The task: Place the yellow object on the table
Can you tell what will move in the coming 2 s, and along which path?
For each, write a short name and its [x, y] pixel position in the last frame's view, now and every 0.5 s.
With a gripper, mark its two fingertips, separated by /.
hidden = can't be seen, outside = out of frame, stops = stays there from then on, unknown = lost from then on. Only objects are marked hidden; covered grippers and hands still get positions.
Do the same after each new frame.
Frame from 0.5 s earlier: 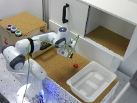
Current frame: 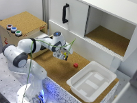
yellow block: [65, 55] [66, 56] [67, 56] [68, 59] [68, 59]
gripper: [67, 53]/[64, 52] [68, 54]/[65, 53] [68, 55]/[66, 54] [69, 51]/[66, 49] [67, 45]/[62, 41]

